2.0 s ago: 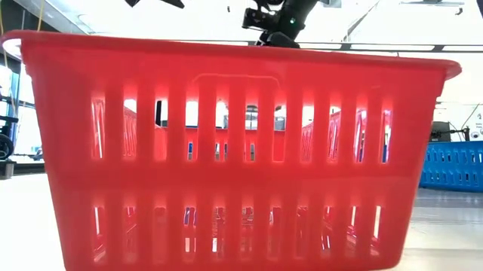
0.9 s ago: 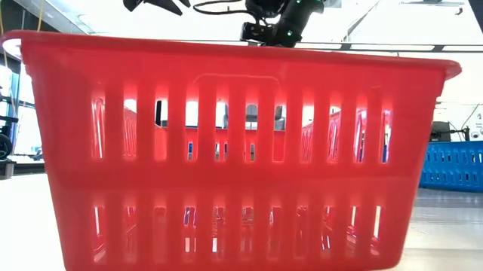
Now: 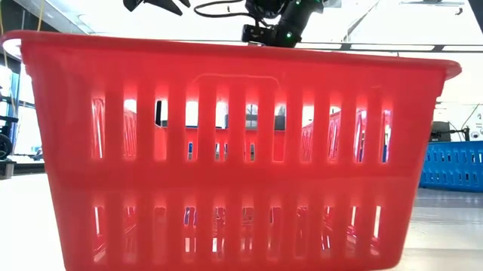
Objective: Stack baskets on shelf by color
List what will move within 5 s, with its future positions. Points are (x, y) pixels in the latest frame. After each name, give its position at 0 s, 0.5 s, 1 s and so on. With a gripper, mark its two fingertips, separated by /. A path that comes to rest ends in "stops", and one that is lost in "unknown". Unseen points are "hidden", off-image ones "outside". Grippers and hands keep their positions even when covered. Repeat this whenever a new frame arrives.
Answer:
small blue slotted basket: (455, 166) (455, 166) (455, 166) (455, 166) (455, 166) (455, 166) (455, 166) (455, 166) (455, 166) (453, 166) (386, 132)
robot's left gripper: (183, 5)/outside (183, 5)/outside (172, 14)/(178, 9) (156, 30)/(161, 24) (138, 33)/(142, 23) (127, 25)/(132, 13) (128, 11)/outside (144, 14)/outside (150, 16)/(156, 0) (151, 15)/outside (157, 14)/outside
robot's right gripper: (254, 95)/(252, 94) (254, 83)/(254, 84) (273, 79)/(274, 82) (312, 92)/(312, 94) (377, 90)/(374, 93) (469, 86)/(459, 92) (474, 130)/(474, 130) (473, 147)/(474, 146) (462, 153)/(465, 152) (466, 160)/(466, 160) (399, 105)/(399, 105)

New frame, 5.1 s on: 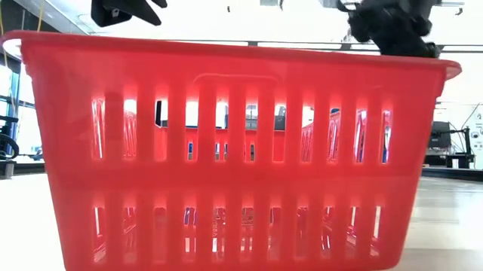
small blue slotted basket: (370, 124) (302, 51) (253, 41) (226, 60) (217, 74) (213, 81) (212, 81) (211, 81) hidden hidden hidden
robot's left gripper: (161, 12)/outside outside outside outside (195, 38)/(189, 35) (200, 66)/(196, 67) (201, 71)/(201, 71) (197, 65)/(197, 65) (181, 46)/(181, 46) (181, 41)/(181, 41) (189, 58)/(189, 58)
robot's right gripper: (381, 89)/(381, 90) (318, 39)/(318, 39) (275, 39)/(275, 39) (252, 69)/(252, 69) (249, 77)/(249, 77) (247, 76)/(247, 76) (244, 72)/(244, 72) (239, 68)/(242, 71) (238, 36)/(249, 52) outside/(269, 7) outside

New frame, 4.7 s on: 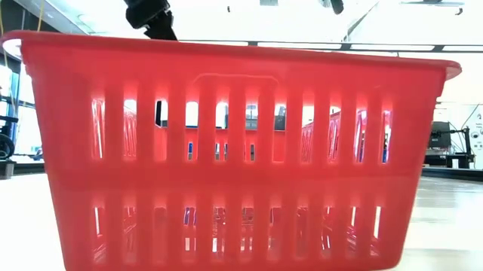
small blue slotted basket: hidden (196, 96) (197, 109) (198, 114) (198, 117) (195, 121) (192, 127) (191, 135) stops
robot's left gripper: (184, 49)/(184, 49) (190, 68)/(190, 68) (192, 90)/(192, 90) (194, 99)/(194, 99) (190, 102)/(190, 102) (189, 103)/(189, 103) (186, 105)/(186, 106) (186, 98)/(184, 99) (180, 67)/(180, 64) (169, 24)/(170, 17) (158, 27)/(158, 20)

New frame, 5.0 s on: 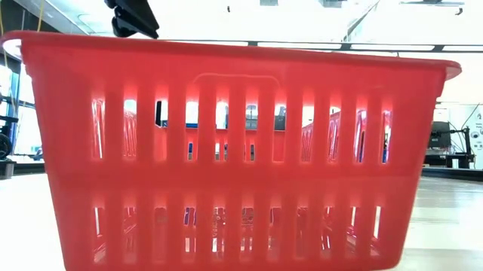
red slotted basket: (232, 153) (232, 153) (232, 153) (232, 153) (232, 153) (233, 124) (234, 94) (240, 62) (254, 27) (282, 25) (308, 36)
robot's left gripper: (158, 27)/(158, 20) (139, 31)/(140, 23) (132, 25)/(135, 15) (128, 29)/(131, 20) (131, 36)/(134, 28) (132, 36)/(134, 28) (134, 37)/(135, 29) stops
robot's right gripper: outside outside outside outside (291, 25)/(264, 93) (296, 180)/(282, 192) (280, 113)/(280, 114) (253, 47)/(253, 47) (262, 18)/(262, 18) (280, 25)/(280, 25) (311, 43)/(311, 43)

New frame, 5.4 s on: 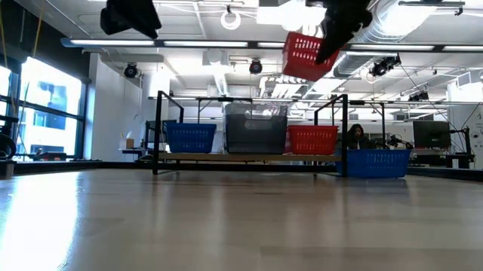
red slotted basket: (311, 56) (309, 81) (307, 100) (307, 110) (309, 114) (310, 119) (310, 122) (312, 136) stops
robot's left gripper: (157, 28)/(159, 20) (172, 32)/(176, 25) (174, 40)/(178, 34) (174, 40)/(178, 34) (174, 40)/(178, 34) (174, 40)/(178, 34) (174, 40)/(178, 34) (174, 40)/(178, 34) (172, 32)/(176, 23) outside outside
robot's right gripper: (316, 63)/(316, 63) (318, 88)/(318, 88) (315, 108)/(315, 108) (318, 117)/(318, 117) (318, 119)/(318, 119) (317, 125)/(317, 125) (318, 125)/(317, 125) (318, 116)/(316, 115) (318, 98)/(318, 99) (315, 84)/(317, 87) (313, 75)/(316, 79)

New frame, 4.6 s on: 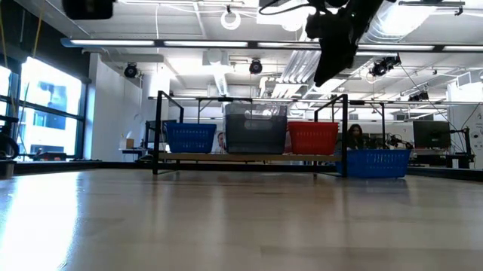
translucent gray plastic bin: hidden hidden hidden hidden hidden hidden hidden hidden (3, 143) (52, 96) (157, 55)
robot's right gripper: (315, 82)/(316, 85) (314, 72)/(316, 78) (319, 60)/(321, 67) (322, 56)/(325, 64) (323, 57)/(326, 64) (323, 58)/(325, 65) (323, 58)/(326, 65) (323, 58)/(326, 65) (323, 58)/(326, 65) (323, 58)/(325, 65) (316, 58)/(320, 63)

